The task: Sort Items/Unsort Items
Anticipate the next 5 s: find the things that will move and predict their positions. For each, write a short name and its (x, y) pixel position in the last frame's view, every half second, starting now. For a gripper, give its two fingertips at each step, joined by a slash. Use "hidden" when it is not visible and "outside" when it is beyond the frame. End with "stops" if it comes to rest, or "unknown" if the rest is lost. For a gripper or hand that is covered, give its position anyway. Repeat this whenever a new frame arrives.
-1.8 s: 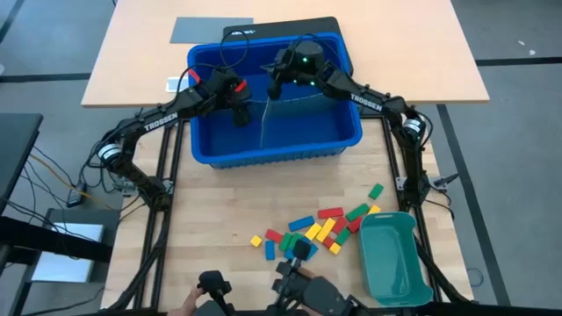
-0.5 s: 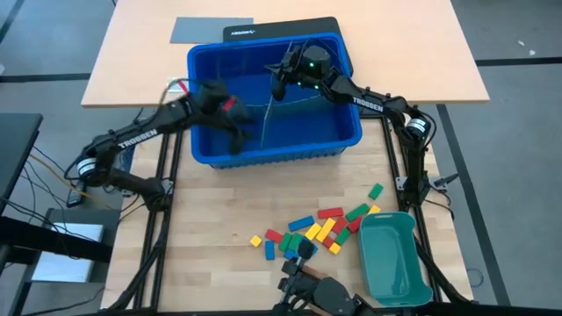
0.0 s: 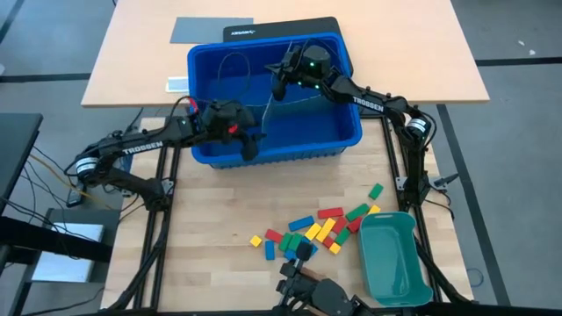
robot's left gripper: (261, 122)/(266, 133) (262, 128)/(263, 129) (260, 130)/(264, 137) (248, 118)/(253, 128) (244, 109)/(247, 115) (242, 105)/(245, 110) (243, 106)/(247, 111) (242, 107)/(247, 113) (242, 108)/(247, 114) (242, 108)/(247, 114) (259, 113)/(262, 120)
robot's right gripper: (266, 68)/(266, 68) (266, 67)/(266, 67) (266, 69)/(266, 69) (266, 68)/(266, 68) (265, 72)/(265, 72) (269, 63)/(270, 60) (287, 71)/(295, 67) (279, 73)/(289, 73) (279, 69)/(285, 69) (285, 69)/(285, 69) (294, 59)/(296, 58)

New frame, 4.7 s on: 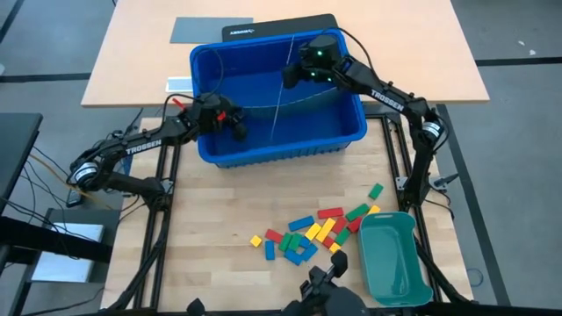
short gray slotted divider: (282, 89) (282, 89) (283, 89) (283, 89) (282, 89) (283, 89) (283, 88) (282, 86) (283, 83) (287, 83) (283, 77)
robot's left gripper: (243, 108)/(248, 114) (267, 123)/(269, 130) (270, 124)/(274, 132) (274, 122)/(278, 129) (273, 123)/(278, 130) (272, 120)/(273, 122) (271, 114)/(279, 123) (272, 106)/(272, 106) (271, 88)/(271, 88) stops
robot's right gripper: (287, 65)/(287, 65) (301, 60)/(304, 57) (305, 63)/(311, 57) (305, 67)/(311, 61) (302, 73)/(307, 66) (300, 78)/(305, 71) (297, 85)/(302, 78) (297, 88)/(302, 81) (298, 88)/(302, 82) (293, 90)/(293, 90) (298, 91)/(298, 91)

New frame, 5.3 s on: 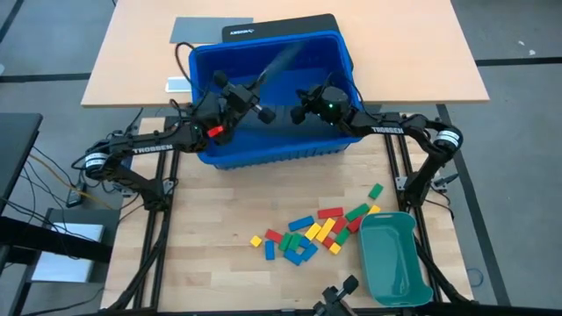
short gray slotted divider: (279, 68) (281, 87) (281, 111) (277, 142) (276, 161) (274, 179) (272, 189) (273, 188) (272, 189) (268, 202) (264, 215)
long gray slotted divider: (275, 118) (274, 126) (274, 131) stops
robot's left gripper: (264, 73)/(264, 73) (265, 70)/(265, 70) (252, 103)/(252, 103) (225, 134)/(225, 134) (246, 162)/(246, 162) (249, 191)/(249, 191) (251, 206)/(249, 210) (253, 199)/(250, 211) (251, 199)/(248, 211) (260, 205)/(255, 218) (253, 191)/(251, 203)
robot's right gripper: (297, 90)/(297, 89) (303, 79)/(303, 79) (326, 69)/(326, 69) (338, 64)/(338, 64) (337, 65)/(337, 65) (336, 67)/(336, 67) (323, 86)/(324, 84) (296, 116)/(301, 106) (290, 116)/(293, 106) (293, 117)/(296, 106) (283, 134)/(285, 124)

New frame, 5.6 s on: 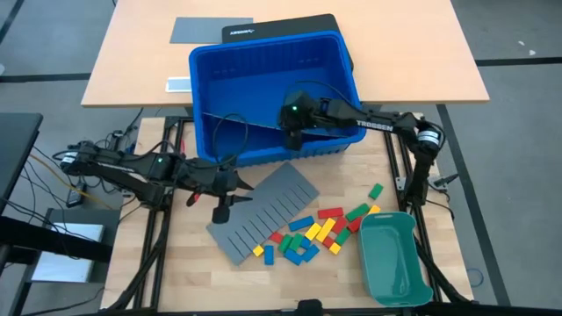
long gray slotted divider: (274, 131) (274, 131) (275, 129) (277, 113) (277, 91) (276, 82) (275, 75) (274, 68) (279, 75) (286, 86) (293, 97)
robot's left gripper: (254, 190)/(252, 199) (254, 174)/(253, 183) (252, 152)/(253, 162) (250, 143)/(250, 152) (240, 137)/(241, 146) (227, 127)/(229, 136) (220, 116)/(223, 125) (217, 111)/(220, 119) (217, 109)/(221, 118) (209, 90)/(215, 101) (219, 86)/(227, 104)
robot's right gripper: (282, 128)/(284, 118) (280, 125)/(282, 115) (280, 127)/(282, 118) (287, 105)/(287, 104) (286, 87)/(286, 87) (293, 83)/(293, 83) (296, 65)/(296, 65) (299, 62)/(299, 62) (312, 76)/(312, 76) (317, 84)/(317, 84) (313, 89)/(313, 89)

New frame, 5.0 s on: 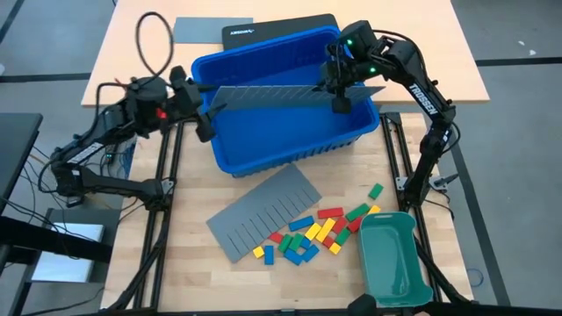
long gray slotted divider: (293, 97) (289, 94) (280, 79) (267, 63) (255, 54) (277, 82) (286, 92) (290, 91) (293, 88) (293, 85) (291, 82)
robot's left gripper: (219, 86)/(227, 104) (235, 91)/(237, 96) (225, 74)/(225, 74) (219, 77)/(219, 77) (212, 78)/(212, 78) (230, 101)/(230, 101) (236, 106)/(236, 106) stops
robot's right gripper: (313, 89)/(313, 89) (311, 89)/(311, 89) (314, 64)/(315, 58) (327, 71)/(330, 55) (333, 75)/(334, 61) (327, 78)/(327, 64) (311, 77)/(312, 61) (312, 87)/(313, 76) (309, 108)/(309, 108) (310, 101)/(310, 101) (304, 85)/(306, 77)

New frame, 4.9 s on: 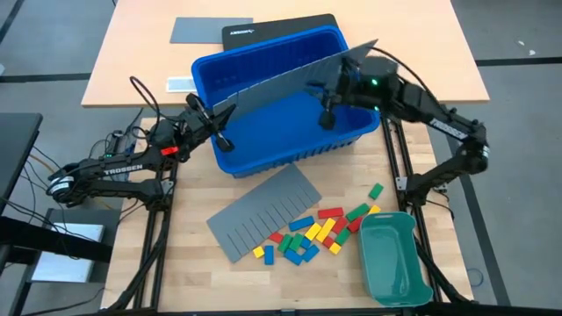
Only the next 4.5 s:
robot's right gripper: (304, 88)/(305, 82) (304, 77)/(306, 66) (312, 65)/(314, 57) stops

